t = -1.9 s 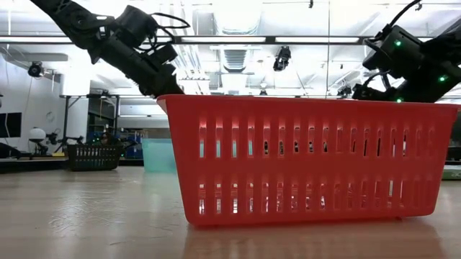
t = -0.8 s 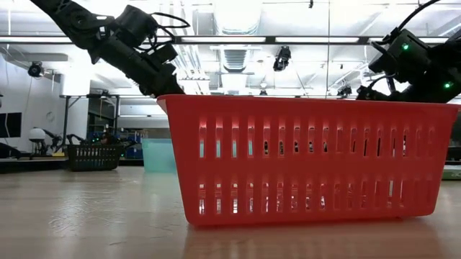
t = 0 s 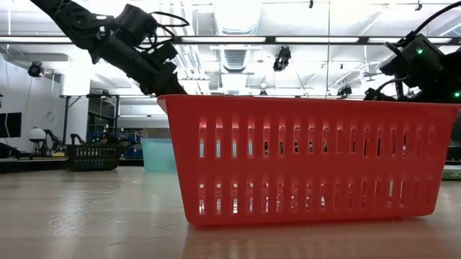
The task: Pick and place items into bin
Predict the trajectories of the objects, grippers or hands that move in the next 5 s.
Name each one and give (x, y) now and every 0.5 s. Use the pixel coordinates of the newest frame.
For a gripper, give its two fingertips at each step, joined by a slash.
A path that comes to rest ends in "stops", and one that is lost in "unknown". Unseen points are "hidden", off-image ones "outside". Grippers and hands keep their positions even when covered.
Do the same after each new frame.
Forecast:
small black device: hidden hidden hidden hidden hidden hidden (299, 78) (278, 66) (275, 67) stops
robot's left gripper: (186, 101)/(190, 101) (186, 102)/(190, 101) (186, 102)/(190, 101) (186, 102)/(190, 101) (186, 102)/(190, 101) (185, 102)/(190, 102) (186, 109)/(190, 109) (186, 106)/(191, 105) (210, 80)/(211, 74) (237, 79)/(236, 74) (259, 66)/(257, 62)
robot's right gripper: (343, 154)/(358, 157) (341, 165)/(355, 165) (340, 163)/(352, 164) (343, 163)/(349, 163) (324, 144)/(329, 147) (313, 91)/(310, 98) (300, 75)/(298, 82) (276, 63)/(275, 68) (274, 66)/(273, 71) stops

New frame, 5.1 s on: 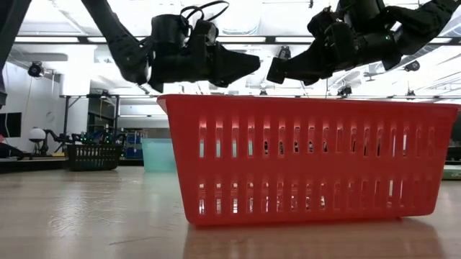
small black device: (277, 70) (277, 70) (277, 70) (277, 70) (277, 72) (277, 72) (277, 72) (272, 68) (264, 63) (242, 75) (210, 89)
robot's left gripper: (260, 65)/(259, 60) (264, 60)/(262, 52) (275, 64)/(275, 56) (277, 70)/(277, 62) (277, 69)/(277, 65) (277, 69)/(277, 66) (277, 68)/(277, 65) (274, 65)/(274, 62) (264, 58)/(264, 55) (247, 69)/(247, 65) (212, 80)/(215, 77)
robot's right gripper: (277, 69)/(274, 73) (276, 68)/(274, 72) (276, 68)/(274, 72) (277, 69)/(274, 72) (276, 69)/(274, 73) (277, 71)/(275, 75) (277, 72)/(274, 77) (277, 74)/(274, 78) (277, 76)/(275, 80) (284, 99)/(283, 100) (287, 110)/(291, 107)

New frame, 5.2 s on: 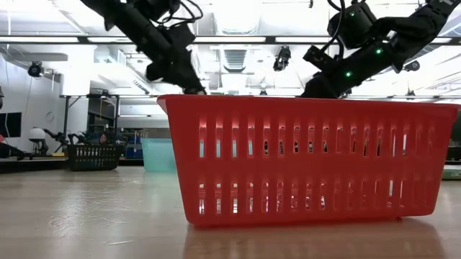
small black device: (194, 94) (156, 112) (124, 121) (101, 129) (99, 136) hidden hidden hidden hidden hidden hidden
robot's left gripper: (196, 87)/(200, 85) (158, 106)/(164, 106) (125, 115)/(133, 116) (104, 121)/(112, 124) (98, 127)/(106, 130) (96, 127)/(109, 132) (150, 118)/(160, 120) (219, 72)/(220, 66) (223, 86)/(224, 81) (221, 90)/(222, 86) (218, 93)/(219, 89)
robot's right gripper: (286, 112)/(290, 108) (284, 110)/(287, 106) (283, 110)/(287, 106) (283, 109)/(287, 106) (283, 108)/(287, 105) (283, 108)/(287, 105) (283, 108)/(287, 105) (283, 108)/(287, 105) (290, 115)/(293, 113) (367, 129)/(363, 125) (397, 138)/(387, 138)

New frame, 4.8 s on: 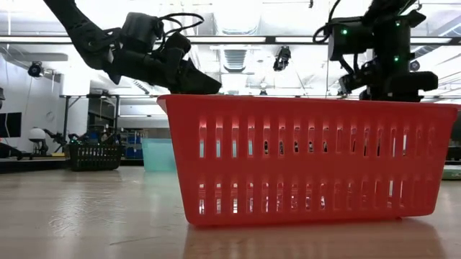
robot's right gripper: (395, 138)/(386, 137) (401, 139)/(390, 140) (389, 139)/(377, 140) (312, 106)/(301, 111) (356, 97)/(348, 102) (360, 90)/(351, 96) (344, 120)/(346, 125) (383, 132)/(393, 133) (438, 136)/(446, 136) (412, 149)/(417, 149) (440, 173)/(437, 168)

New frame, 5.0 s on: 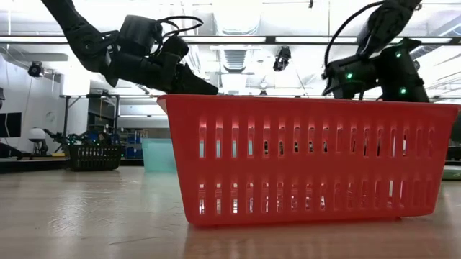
green and white box: (428, 173) (428, 173) (427, 171) hidden hidden (317, 67) (309, 20) (308, 30) (308, 27) (311, 34) (317, 48)
robot's right gripper: (440, 173)/(437, 168) (430, 175)/(419, 172) (427, 177)/(425, 176) (395, 163)/(395, 163) (342, 122)/(342, 122) (306, 87)/(306, 87) (291, 30)/(291, 30) (284, 62)/(284, 62) (276, 40)/(276, 40) (293, 48)/(293, 48) (294, 90)/(294, 90)

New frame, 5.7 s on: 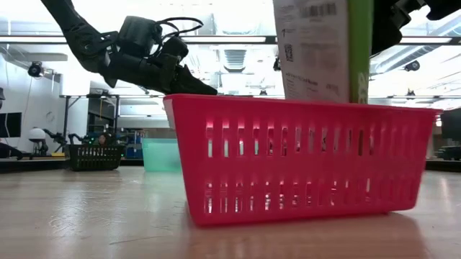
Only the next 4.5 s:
green and white box: (324, 67) (284, 153) (279, 191) stops
red plastic basket: (299, 158) (284, 158) (277, 158) stops
robot's right gripper: (299, 82)/(291, 87) (299, 64)/(289, 73) (286, 75)/(281, 82) (285, 116)/(279, 113) (302, 129)/(288, 121) (304, 155)/(290, 148) (311, 168)/(297, 163) (310, 172)/(298, 169) (304, 174)/(301, 173) (292, 154)/(292, 154)

